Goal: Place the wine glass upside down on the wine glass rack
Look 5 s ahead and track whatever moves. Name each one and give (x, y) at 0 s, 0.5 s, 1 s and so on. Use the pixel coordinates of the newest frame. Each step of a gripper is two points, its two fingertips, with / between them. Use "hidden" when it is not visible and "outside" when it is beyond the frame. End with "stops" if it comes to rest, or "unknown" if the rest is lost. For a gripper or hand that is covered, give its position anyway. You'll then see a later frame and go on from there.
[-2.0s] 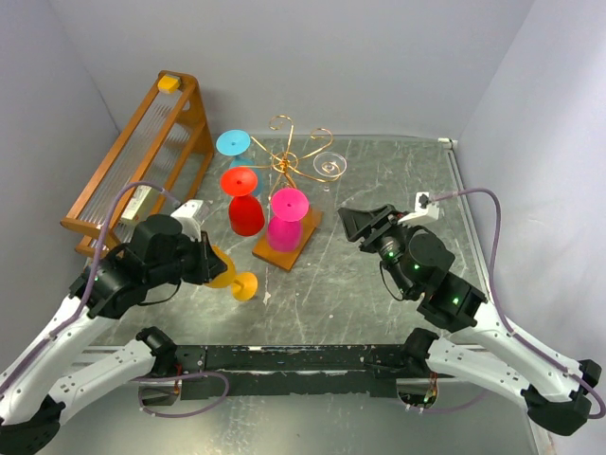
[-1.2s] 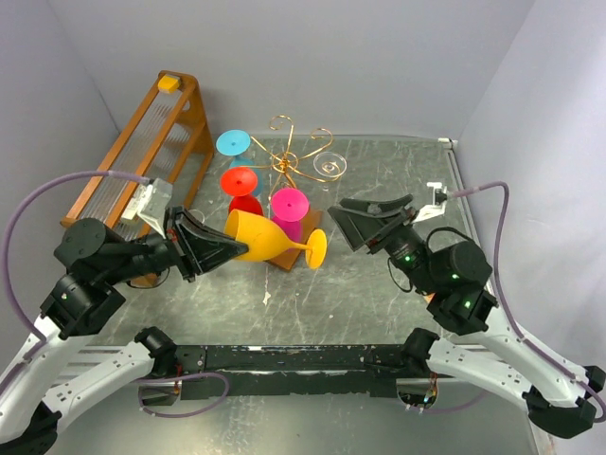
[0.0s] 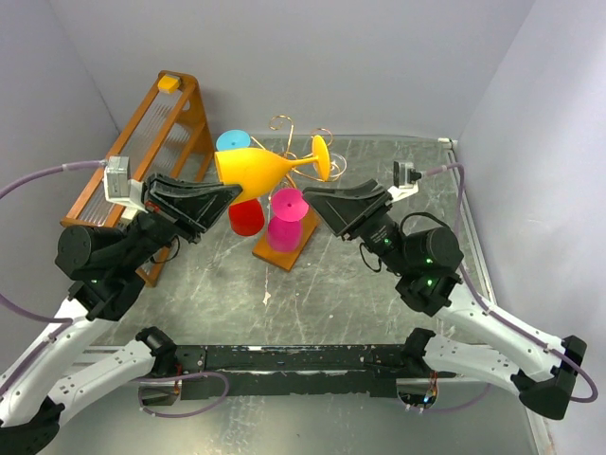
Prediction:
yellow wine glass: (265, 170) (296, 172) (306, 171) (305, 171) (303, 179) (304, 186) (320, 195) (340, 218) (349, 230) (336, 237) (332, 239)
robot's left gripper: (240, 185)/(240, 185) (269, 183)/(269, 183) (284, 184)/(284, 184) (281, 186)/(281, 186) (285, 205)/(285, 205) (286, 217)/(286, 217) (276, 219)/(276, 242) (262, 203)/(266, 229) (291, 203)/(293, 211) (311, 214)/(309, 219) (315, 221)/(313, 223)
robot's right gripper: (306, 192)/(306, 187) (320, 183)/(318, 183) (329, 173)/(328, 180) (328, 162)/(324, 171) (328, 162)/(325, 167) (329, 164)/(327, 167) (339, 165)/(339, 167) (343, 194)/(346, 192) (342, 219)/(346, 214) (328, 230)/(331, 224) (321, 232)/(324, 226)

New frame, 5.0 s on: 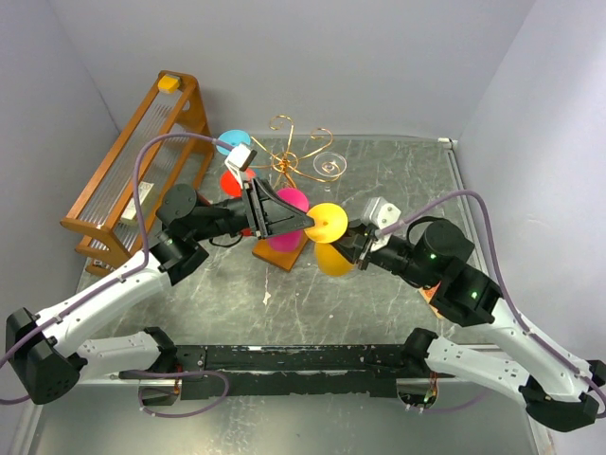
yellow wine glass: (331, 239) (331, 234) (336, 215) (332, 183) (317, 159) (305, 141) (306, 136) (323, 108) (337, 83) (313, 100) (302, 129)
robot's left gripper: (315, 221)/(313, 223) (318, 223)/(318, 223) (319, 215)/(319, 215) (307, 180)/(307, 180) (295, 156)/(295, 156) (292, 153)/(292, 153) (274, 146)/(282, 155) (221, 173)/(235, 190) (189, 206)/(204, 226) (196, 206)/(213, 221) (197, 208)/(214, 221)
robot's right gripper: (320, 232)/(323, 227) (321, 231)/(324, 225) (333, 240)/(346, 214) (357, 236)/(373, 204) (317, 178)/(327, 173) (318, 155)/(321, 154) (314, 139)/(315, 139) (321, 113)/(323, 113) (330, 84)/(332, 84) (314, 95)/(315, 95) (303, 119)/(304, 119)

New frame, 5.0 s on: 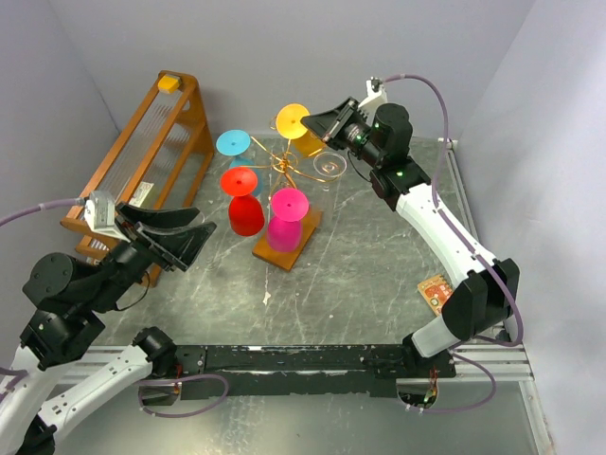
yellow wine glass: (301, 131) (299, 139) (307, 150) (316, 153) (326, 151) (331, 148) (325, 147) (326, 154) (322, 157) (312, 160) (312, 159)
robot's left gripper: (197, 208)/(214, 221) (198, 208)/(215, 220) (195, 211)/(212, 221) (194, 214)/(211, 223) (192, 214)/(210, 222) (191, 216)/(210, 224) (191, 217)/(210, 224) (191, 217)/(210, 224) (190, 219)/(210, 225) (189, 222)/(211, 224) (192, 225)/(212, 223)
robot's right gripper: (303, 119)/(304, 120) (301, 127)/(302, 127) (311, 132)/(312, 133) (318, 139)/(319, 140) (328, 136)/(329, 137) (333, 133)/(334, 134) (325, 127)/(326, 128) (319, 126)/(323, 129) (311, 125)/(325, 131) (316, 126)/(332, 132) (330, 127)/(347, 133)

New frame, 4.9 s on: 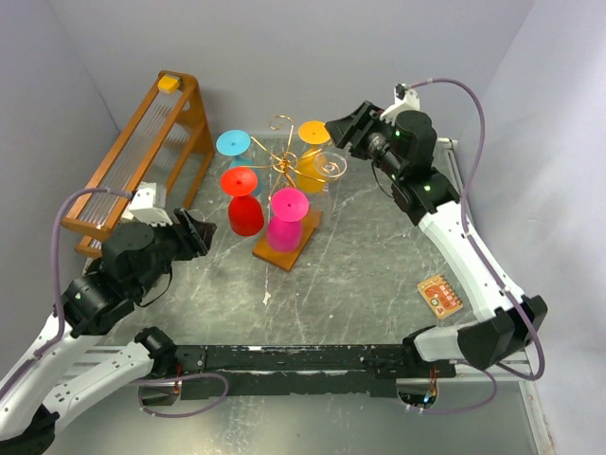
clear wine glass: (196, 232) (196, 232) (196, 232) (196, 232) (200, 236) (226, 257) (249, 271) (268, 256) (283, 210) (292, 155) (303, 128)
robot's left gripper: (193, 225)/(214, 224) (200, 215)/(218, 215) (192, 205)/(205, 204) (200, 221)/(210, 221) (206, 227)/(208, 227) (220, 245)/(221, 245) (235, 266)/(235, 267) (246, 249)/(247, 251) (255, 204)/(255, 205) (250, 142)/(251, 143) (272, 121)/(273, 121)
robot's right gripper: (328, 124)/(345, 131) (345, 159)/(362, 164) (352, 170)/(368, 175) (355, 177)/(371, 181) (362, 186)/(376, 190) (360, 191)/(374, 197) (356, 191)/(370, 197) (358, 202)/(369, 207) (362, 190)/(369, 191) (375, 151)/(376, 149) (364, 126)/(362, 137)

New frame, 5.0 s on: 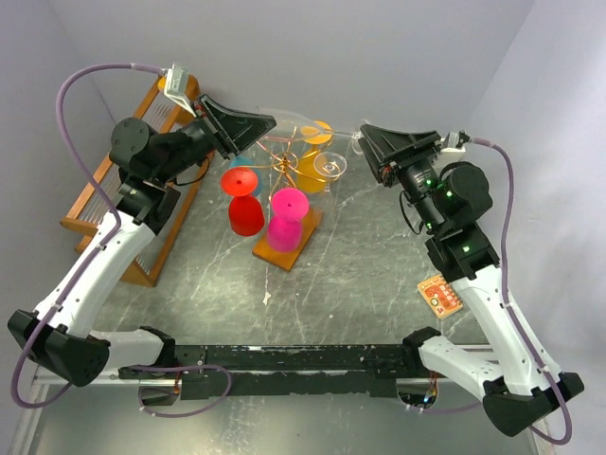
clear wine glass: (304, 128) (319, 129) (325, 134) (324, 140) (333, 145) (342, 153) (353, 164) (344, 167) (314, 158) (307, 154) (302, 151)
robot's left gripper: (273, 120)/(273, 121) (292, 128)/(292, 129) (292, 136)/(292, 137) (286, 151)/(288, 154) (270, 152)/(277, 163) (261, 153)/(267, 166) (263, 157)/(258, 171) (274, 160)/(262, 167) (301, 146)/(289, 152) (293, 139)/(287, 142) (274, 140)/(271, 141)
robot's right gripper: (365, 126)/(362, 137) (339, 125)/(336, 139) (338, 127)/(336, 134) (341, 125)/(340, 131) (356, 122)/(357, 126) (344, 136)/(349, 134) (353, 154)/(359, 147) (337, 165)/(342, 156) (305, 162)/(309, 152) (298, 157)/(301, 146) (292, 154)/(295, 144)

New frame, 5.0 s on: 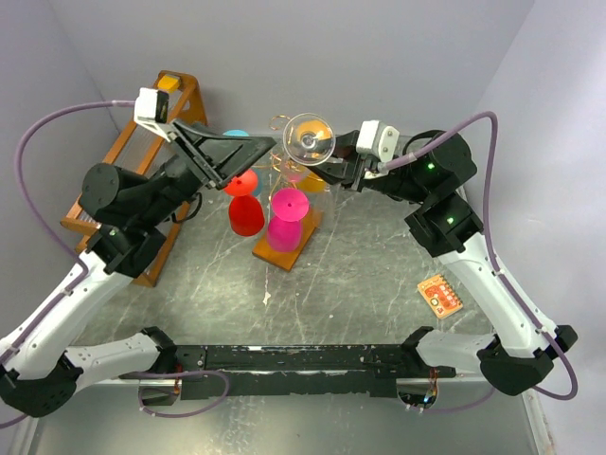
clear wine glass: (302, 151) (293, 151) (278, 160) (272, 160) (251, 134) (269, 117) (261, 111) (268, 132) (275, 149) (278, 144) (281, 139)
robot's left gripper: (272, 140)/(268, 141) (274, 136)/(274, 137) (269, 135)/(270, 136) (267, 139)/(267, 139) (235, 112)/(235, 112) (271, 93)/(271, 93) (262, 84)/(262, 84) (267, 105)/(267, 105) (275, 121)/(275, 121) (282, 122)/(282, 122) (286, 109)/(286, 109)
robot's right gripper: (292, 154)/(295, 144) (284, 153)/(286, 143) (268, 161)/(271, 152) (270, 160)/(275, 144) (287, 180)/(307, 140) (315, 202)/(337, 160) (317, 228)/(333, 187) (315, 236)/(329, 200) (329, 237)/(344, 203) (330, 239)/(346, 206) (334, 243)/(350, 209)

